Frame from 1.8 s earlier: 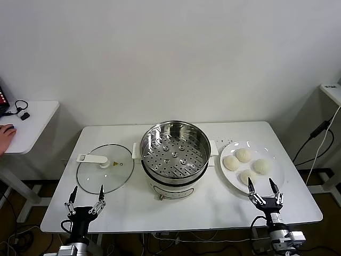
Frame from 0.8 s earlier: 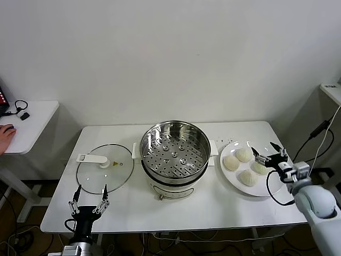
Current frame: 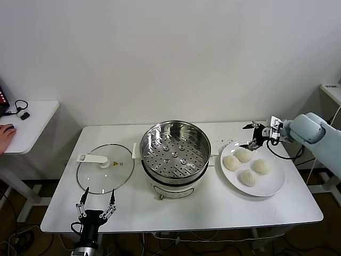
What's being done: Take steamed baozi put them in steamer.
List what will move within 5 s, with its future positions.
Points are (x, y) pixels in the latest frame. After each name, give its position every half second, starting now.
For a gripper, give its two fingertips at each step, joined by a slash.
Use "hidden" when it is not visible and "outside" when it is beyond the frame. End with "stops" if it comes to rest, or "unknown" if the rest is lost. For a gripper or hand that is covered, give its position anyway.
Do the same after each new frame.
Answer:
white baozi: (244, 155) (244, 155) (244, 155) (244, 155) (244, 155) (244, 155) (243, 155) (244, 143) (229, 129) (201, 126) (183, 131)
robot's right gripper: (245, 132)/(245, 150) (257, 136)/(266, 153) (252, 140)/(261, 155) (243, 145)/(250, 161) (242, 146)/(248, 161) (244, 148)/(249, 162) (244, 147)/(248, 159) (243, 132)/(249, 145) (219, 118)/(232, 129) (187, 120)/(202, 127) (168, 127)/(184, 132)

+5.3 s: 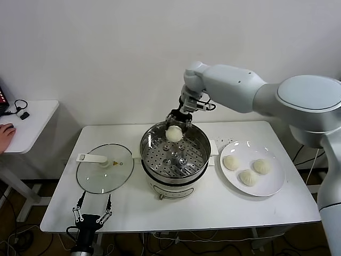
white baozi: (231, 163) (231, 163) (231, 163) (231, 163) (231, 163) (231, 163) (231, 162) (230, 162) (230, 162) (230, 161) (235, 153)
robot's right gripper: (166, 128)/(181, 134) (166, 130)/(180, 137) (164, 127)/(181, 135) (175, 118)/(193, 126) (202, 118)/(219, 130) (230, 124)/(238, 140) (232, 144)/(238, 159) (231, 151)/(235, 166) (230, 153)/(234, 168) (231, 154)/(234, 166) (236, 143)/(240, 155)

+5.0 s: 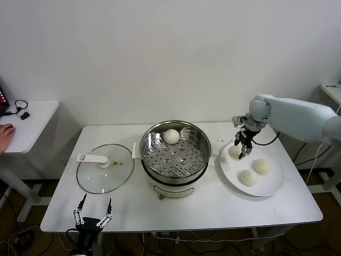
white baozi: (235, 153) (211, 149) (187, 145) (163, 141) (157, 150) stops
robot's right gripper: (236, 143)/(240, 155) (223, 126)/(228, 139) (187, 123)/(190, 137) (161, 135)/(165, 148) (155, 143)/(159, 155) (156, 142)/(160, 157) (161, 136)/(167, 153) (197, 131)/(204, 147) (229, 139)/(238, 156) (242, 153)/(251, 169) (244, 162)/(253, 178)

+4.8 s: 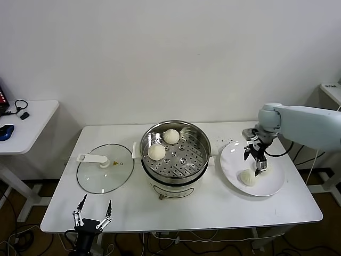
white baozi: (248, 178) (248, 178) (248, 178) (249, 178) (250, 176) (243, 159) (231, 142) (204, 142) (183, 152) (177, 163) (174, 165)
robot's right gripper: (245, 159)/(254, 175) (243, 165)/(253, 181) (245, 167)/(254, 184) (246, 169)/(254, 182) (247, 168)/(254, 180) (244, 154)/(254, 165) (224, 134)/(237, 144) (196, 135)/(211, 141) (174, 150)/(190, 154) (169, 159)/(185, 163) (165, 161)/(184, 165)

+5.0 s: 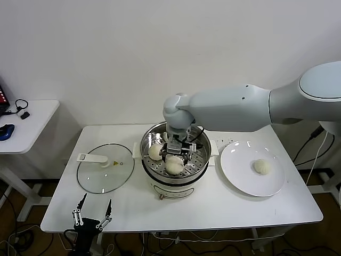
white baozi: (262, 166) (262, 166) (262, 166) (262, 166) (262, 166) (262, 166) (263, 166) (262, 161) (251, 143) (220, 132) (198, 137)
robot's left gripper: (87, 193)/(111, 199) (87, 194)/(111, 199) (89, 193)/(113, 199) (88, 194)/(112, 200) (87, 197)/(111, 203) (89, 198)/(112, 204) (89, 198)/(112, 204) (90, 197)/(113, 203) (93, 194)/(117, 201) (94, 193)/(117, 200) (91, 194)/(115, 201)
robot's right gripper: (165, 161)/(184, 165) (174, 148)/(194, 155) (214, 137)/(230, 151) (240, 142)/(253, 157) (251, 148)/(263, 163) (258, 156)/(268, 172) (259, 159)/(268, 173) (262, 158)/(268, 167) (252, 137)/(257, 147) (219, 125)/(223, 136) (197, 131)/(200, 142)

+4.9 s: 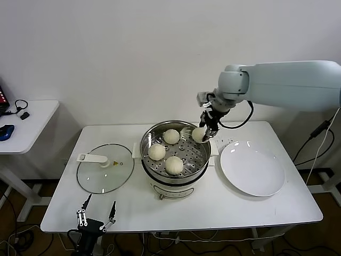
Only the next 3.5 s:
white baozi: (200, 135) (191, 145) (190, 149) stops
robot's left gripper: (92, 194)/(115, 201) (91, 195)/(114, 202) (90, 196)/(113, 202) (90, 195)/(113, 202) (89, 194)/(113, 200) (89, 192)/(113, 199) (86, 191)/(111, 197) (87, 190)/(111, 195)
robot's right gripper: (200, 129)/(203, 140) (190, 139)/(192, 150) (189, 143)/(192, 155) (187, 136)/(192, 154) (189, 118)/(188, 137) (198, 100)/(186, 118) (220, 91)/(199, 103) (257, 146)/(233, 149)

